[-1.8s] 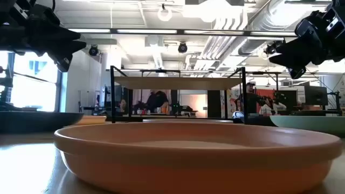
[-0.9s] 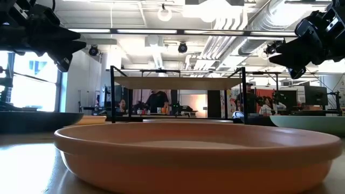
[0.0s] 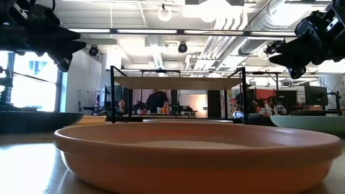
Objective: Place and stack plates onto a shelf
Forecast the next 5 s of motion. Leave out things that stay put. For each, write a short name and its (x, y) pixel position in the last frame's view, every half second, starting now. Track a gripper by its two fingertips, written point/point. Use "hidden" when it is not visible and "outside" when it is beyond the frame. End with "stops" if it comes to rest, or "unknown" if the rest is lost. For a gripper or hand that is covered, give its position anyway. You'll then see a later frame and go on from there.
robot's left gripper: (85, 44)/(80, 38) (85, 45)/(80, 38) (85, 44)/(80, 38) (88, 40)/(83, 33) (89, 22)/(85, 14) (91, 38)/(88, 31) (92, 40)/(90, 34) (92, 39)/(90, 33) (92, 39)/(90, 33) (92, 41)/(90, 34) (92, 44)/(90, 38)
robot's right gripper: (275, 52)/(270, 60) (275, 52)/(270, 60) (275, 52)/(270, 60) (274, 52)/(270, 60) (274, 52)/(270, 60) (264, 32)/(264, 41) outside/(277, 4) outside (269, 33)/(271, 36) (273, 55)/(275, 56) (284, 84)/(286, 83)

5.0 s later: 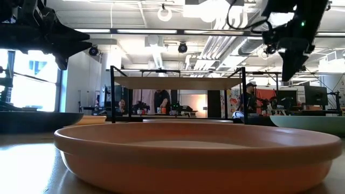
robot's right gripper: (284, 84)/(286, 83) (285, 97)/(287, 96) (275, 100)/(276, 100) (271, 107)/(270, 106) (274, 118)/(274, 115) (273, 117)/(272, 114) (288, 117)/(287, 114) (289, 104)/(289, 103) (279, 67)/(281, 68) (262, 55)/(268, 54) (260, 63)/(267, 63)

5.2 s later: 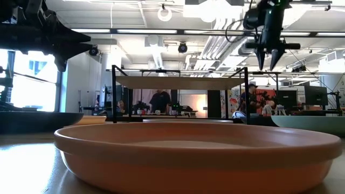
robot's right gripper: (262, 73)/(270, 73) (283, 99)/(294, 98) (280, 109)/(291, 109) (291, 108)/(302, 107) (287, 108)/(298, 107) (284, 107)/(294, 107) (282, 109)/(292, 110) (284, 111)/(294, 112) (280, 106)/(289, 107) (275, 95)/(284, 97) (267, 94)/(276, 97)

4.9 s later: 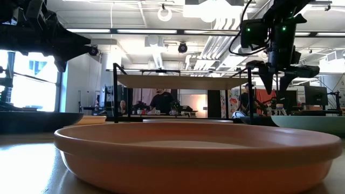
wooden shelf with black frame: (182, 94) (177, 94) (172, 94) (168, 94) stops
robot's right gripper: (269, 94)/(278, 97) (261, 95)/(270, 98) (261, 98)/(271, 100) (243, 70)/(252, 72) (226, 47)/(233, 50) (245, 64)/(253, 65) (252, 67)/(257, 68) (256, 77)/(258, 76) (246, 82)/(254, 82) (235, 77)/(242, 78) (241, 95)/(249, 96)

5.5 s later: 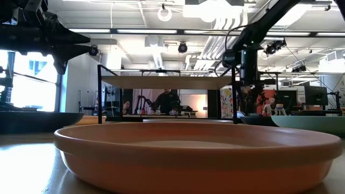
small black plate: (261, 121) (261, 121) (261, 121) (261, 121) (261, 121) (260, 121) (260, 119) (260, 115) (259, 110) (256, 106) (255, 102)
robot's right gripper: (245, 106)/(252, 107) (246, 109)/(253, 109) (243, 115)/(250, 116) (243, 119)/(250, 120) (243, 120)/(250, 120) (243, 120)/(245, 120) (241, 118)/(241, 118) (240, 110)/(240, 110) (240, 96)/(240, 96) (238, 88)/(238, 88) (237, 84)/(237, 84)

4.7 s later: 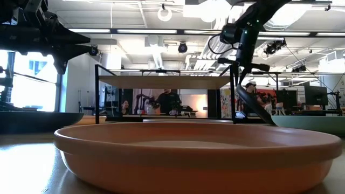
small black plate: (256, 105) (254, 99) (243, 87) (232, 74) (220, 62) (204, 52) (197, 53) (193, 61) (193, 66) (195, 70) (196, 72)
robot's right gripper: (237, 86)/(237, 86) (237, 80)/(237, 80) (233, 67)/(233, 67) (222, 55)/(222, 55) (208, 42)/(208, 42) (197, 33)/(197, 33) (195, 34)/(195, 34) (190, 48)/(190, 48) (194, 57)/(194, 57) (197, 64)/(197, 64) (196, 67)/(196, 67)

